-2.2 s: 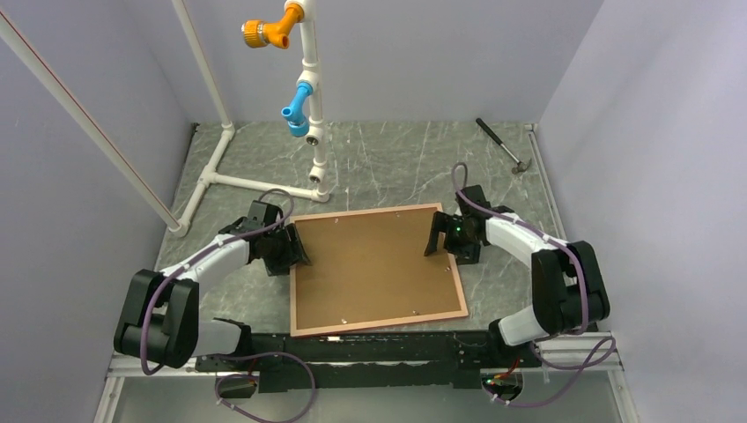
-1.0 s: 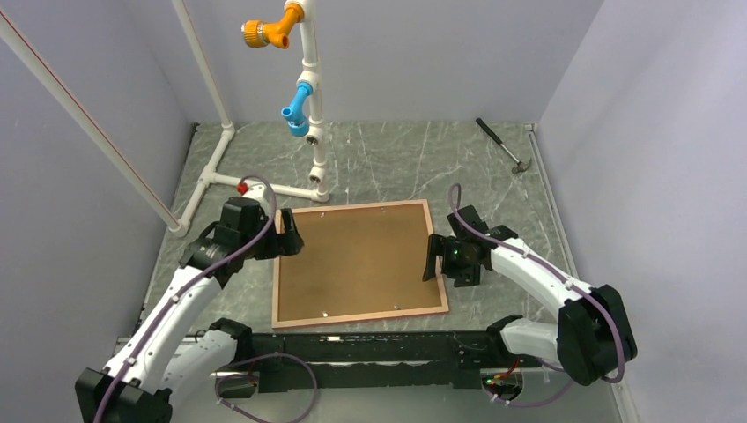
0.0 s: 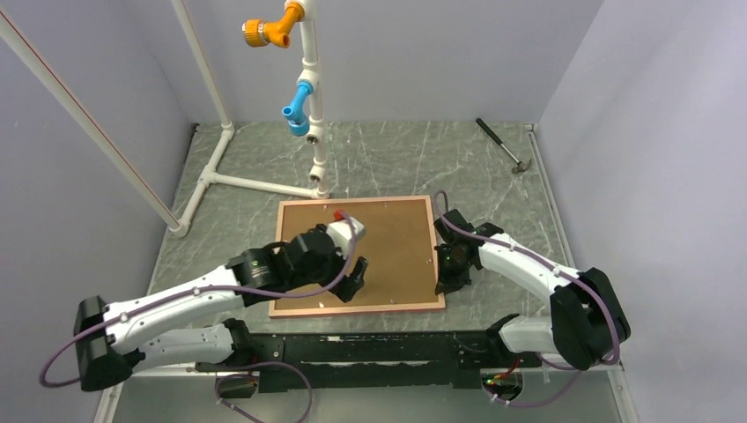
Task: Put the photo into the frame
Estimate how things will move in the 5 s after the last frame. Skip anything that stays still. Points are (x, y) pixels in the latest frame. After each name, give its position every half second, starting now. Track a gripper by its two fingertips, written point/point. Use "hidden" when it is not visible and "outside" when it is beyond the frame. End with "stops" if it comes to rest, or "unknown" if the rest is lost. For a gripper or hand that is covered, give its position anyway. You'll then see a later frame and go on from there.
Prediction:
pink picture frame with sunset photo: (356, 254) (350, 246) (344, 244) (342, 241) (338, 234) (335, 228) (336, 222) (337, 215) (337, 215) (334, 220) (328, 229)
robot's left gripper: (336, 260)/(363, 283) (367, 279)/(385, 311) (365, 281)/(380, 310) (362, 275)/(368, 286) (357, 270)/(360, 277) (351, 257)/(355, 264) (325, 247)/(331, 255) (327, 248)/(333, 257) (328, 250)/(334, 258) (322, 246)/(328, 255) (324, 228)/(357, 263)
robot's right gripper: (440, 291)/(441, 291) (435, 280)/(437, 280) (432, 276)/(433, 276) (429, 274)/(431, 274) (413, 247)/(439, 249) (423, 220)/(451, 203) (424, 240)/(442, 193) (395, 241)/(392, 195) (367, 245)/(356, 207) (360, 244)/(357, 237) (362, 247)/(359, 238)

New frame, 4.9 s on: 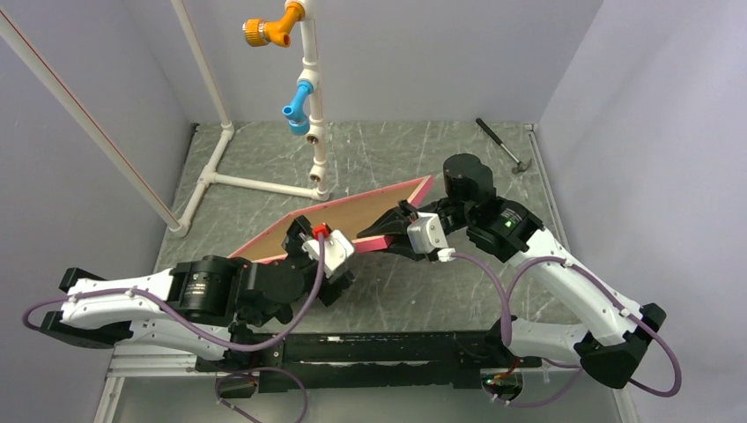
pink picture frame with sunset photo: (328, 228) (329, 235) (326, 247) (327, 244) (330, 274) (341, 279) (347, 278) (354, 274) stops
robot's left gripper: (325, 233)/(353, 267) (316, 209)/(352, 244) (297, 198)/(336, 229) (316, 203)/(356, 233) (323, 201)/(363, 224) (324, 221)/(360, 239) (327, 233)/(362, 249) (326, 255)/(360, 267) (321, 286)/(355, 290) (308, 319)/(343, 316) (295, 332)/(327, 320)
robot's right gripper: (362, 247)/(358, 238) (373, 254)/(370, 244) (386, 248)/(384, 237) (395, 226)/(392, 216) (403, 234)/(403, 230) (413, 236)/(416, 235) (424, 250)/(430, 252) (432, 241)/(445, 246) (441, 223)/(467, 229) (427, 214)/(452, 219) (402, 221)/(426, 223)

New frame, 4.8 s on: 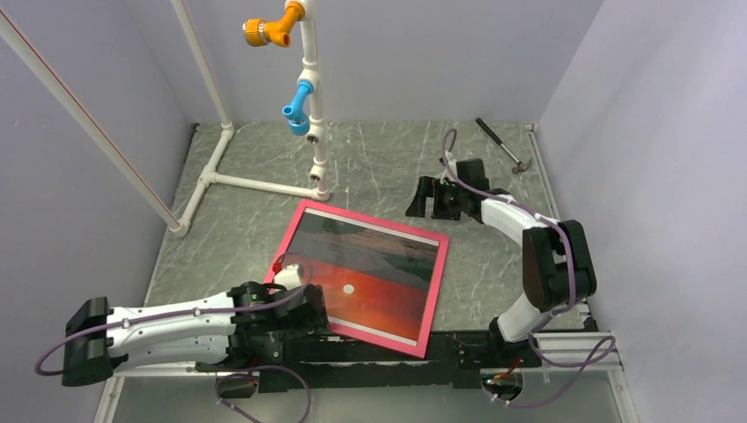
pink picture frame with sunset photo: (358, 275) (360, 274) (367, 273) (377, 262) (380, 257) (381, 256) (381, 259) (381, 260) (381, 259) (381, 252) (381, 252)
robot's left gripper: (294, 334)/(328, 326) (300, 330)/(328, 314) (326, 329)/(355, 317) (357, 324)/(387, 317) (363, 320)/(392, 313) (324, 324)/(352, 312) (321, 320)/(349, 305) (341, 319)/(371, 311) (365, 325)/(397, 322) (389, 279)/(416, 283) (296, 253)/(327, 244)
robot's right gripper: (407, 213)/(431, 215) (400, 229)/(422, 230) (410, 232)/(433, 233) (424, 241)/(447, 246) (424, 226)/(448, 231) (400, 198)/(423, 200) (390, 207)/(412, 206) (395, 215)/(417, 211) (418, 212)/(443, 212) (442, 217)/(470, 225) (452, 238)/(480, 251)

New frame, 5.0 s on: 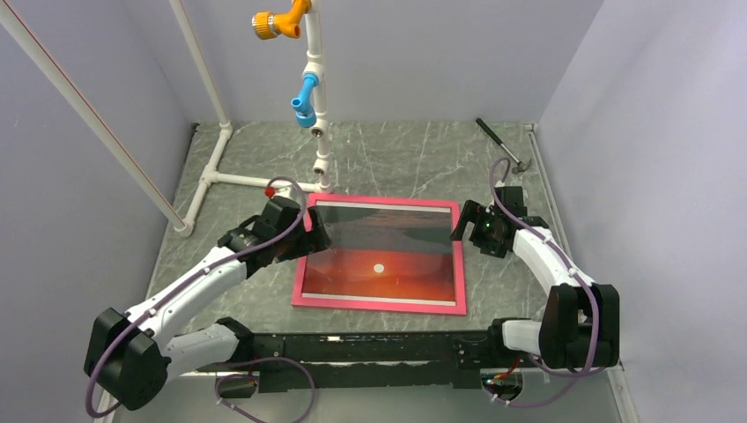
pink picture frame with sunset photo: (381, 252) (382, 252) (399, 241) (404, 242) (404, 242) (404, 242) (410, 239) (417, 237) (429, 230) (440, 224) (440, 224)
robot's left gripper: (300, 252)/(331, 243) (298, 279)/(321, 273) (331, 288)/(352, 286) (373, 319)/(402, 323) (365, 291)/(395, 300) (316, 240)/(346, 238) (307, 244)/(334, 239) (338, 272)/(362, 273) (425, 292)/(450, 297) (404, 280)/(433, 290) (366, 230)/(395, 243)
robot's right gripper: (452, 237)/(481, 250) (443, 249)/(468, 265) (448, 212)/(474, 226) (435, 185)/(461, 195) (441, 191)/(469, 202) (450, 237)/(478, 250) (442, 250)/(467, 266) (442, 210)/(467, 225) (437, 186)/(462, 198) (438, 190)/(465, 202) (456, 218)/(484, 233)

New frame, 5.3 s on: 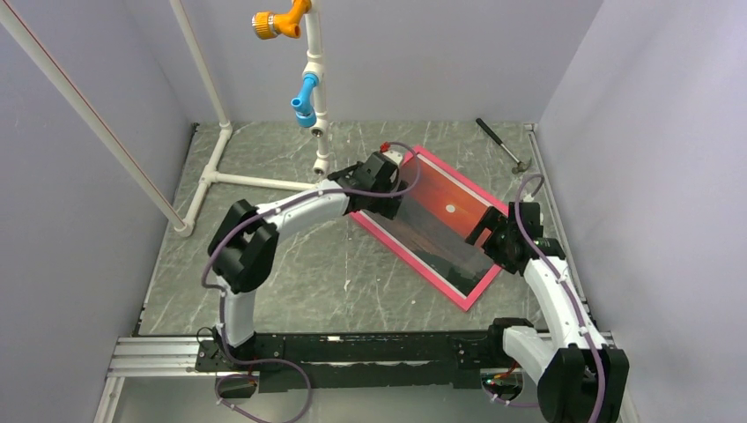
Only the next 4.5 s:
pink picture frame with sunset photo: (440, 224) (440, 224) (439, 226) (433, 236) (426, 236) (419, 236) stops
robot's left gripper: (362, 197)/(391, 210) (351, 190)/(378, 201) (357, 201)/(382, 211) (350, 239)/(376, 248) (341, 268)/(370, 273) (339, 273)/(370, 278) (331, 272)/(362, 272) (270, 209)/(301, 204) (235, 214)/(269, 212) (222, 198)/(257, 197)
robot's right gripper: (469, 239)/(496, 260) (488, 254)/(511, 280) (477, 254)/(500, 278) (480, 249)/(507, 268) (473, 235)/(501, 252) (469, 230)/(496, 245) (467, 226)/(495, 241) (482, 217)/(511, 232) (488, 227)/(518, 241) (489, 208)/(520, 219)

